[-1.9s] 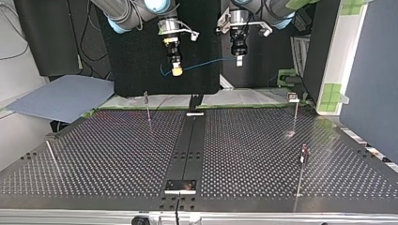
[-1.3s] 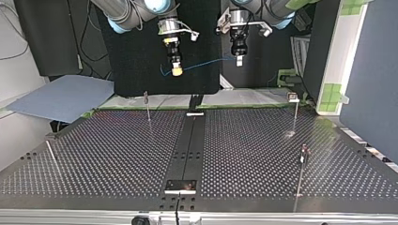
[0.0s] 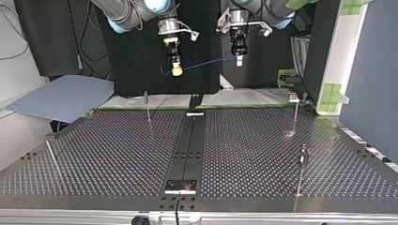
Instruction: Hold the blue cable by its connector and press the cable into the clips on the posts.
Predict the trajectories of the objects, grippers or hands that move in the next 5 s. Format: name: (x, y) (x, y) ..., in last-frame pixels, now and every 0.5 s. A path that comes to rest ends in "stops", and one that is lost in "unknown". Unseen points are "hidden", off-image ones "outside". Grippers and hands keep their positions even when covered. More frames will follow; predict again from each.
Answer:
blue cable: (229, 59) (229, 59) (229, 59) (229, 59) (229, 59) (229, 56) (229, 54) (229, 53) (229, 53) (231, 63) (237, 74)
robot's left gripper: (239, 65) (239, 65) (239, 65) (239, 65) (239, 65) (237, 61) (237, 61) (237, 61) (236, 60) (233, 68) (246, 77)
robot's right gripper: (178, 71) (178, 71) (178, 71) (178, 71) (178, 71) (180, 70) (183, 65) (183, 65) (184, 65) (189, 80) (192, 98)

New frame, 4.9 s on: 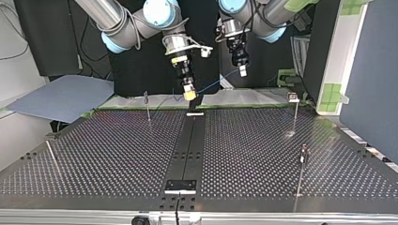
blue cable: (235, 71) (243, 85) (252, 91) (260, 99) (267, 112) (274, 120) (281, 127) (285, 132) (287, 137) (289, 141) (287, 151)
robot's left gripper: (244, 75) (253, 92) (270, 98) (286, 109) (295, 123) (306, 128) (319, 137) (334, 146) (337, 155) (336, 164) (330, 169)
robot's right gripper: (191, 95) (194, 98) (200, 99) (207, 108) (212, 119) (218, 134) (225, 132) (221, 134) (217, 137) (211, 140) (202, 147)

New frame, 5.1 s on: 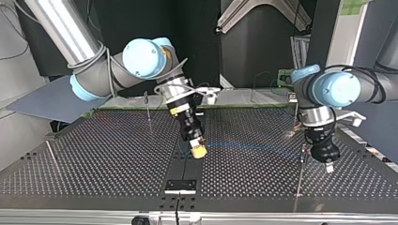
robot's left gripper: (331, 171) (328, 176) (330, 171) (327, 170) (325, 164) (321, 149) (315, 140) (320, 140) (313, 139) stops
robot's right gripper: (201, 149) (201, 158) (203, 156) (203, 155) (201, 156) (201, 155) (201, 155) (202, 154) (197, 155) stops

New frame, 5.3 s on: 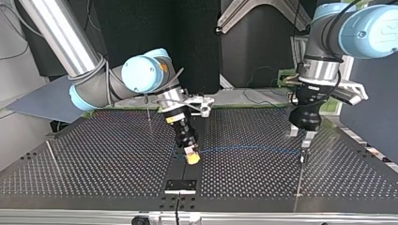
blue cable: (284, 150) (283, 150) (283, 149) (282, 148) (282, 150) (282, 150) (280, 143) (275, 135) (271, 132) (269, 129) (268, 130)
robot's left gripper: (301, 139) (296, 145) (290, 157) (282, 165) (279, 164) (280, 160) (261, 145) (242, 125) (223, 113) (215, 100) (208, 95)
robot's right gripper: (195, 155) (195, 155) (196, 154) (196, 154) (196, 154) (194, 150) (183, 139) (179, 130) (168, 119) (169, 101) (166, 85)

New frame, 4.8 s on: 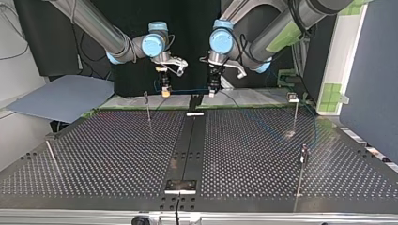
blue cable: (269, 129) (266, 132) (263, 131) (259, 131) (256, 126) (257, 96) (254, 94) (252, 92) (250, 95) (248, 98) (248, 100)
robot's left gripper: (212, 96) (199, 96) (188, 93) (178, 82) (175, 77) (175, 69) (167, 69) (162, 78) (157, 91) (160, 97) (158, 98)
robot's right gripper: (168, 91) (162, 77) (155, 61) (148, 60) (133, 74) (131, 75) (129, 81) (123, 87) (118, 90) (113, 91) (111, 92)

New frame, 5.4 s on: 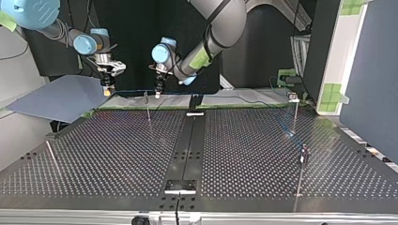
robot's left gripper: (158, 97) (158, 97) (163, 98) (160, 99) (156, 103) (155, 105) (158, 104) (156, 110) (156, 113) (155, 112) (157, 110)
robot's right gripper: (110, 92) (112, 92) (111, 96) (111, 96) (111, 96) (110, 102) (113, 111) (114, 114) (115, 114) stops

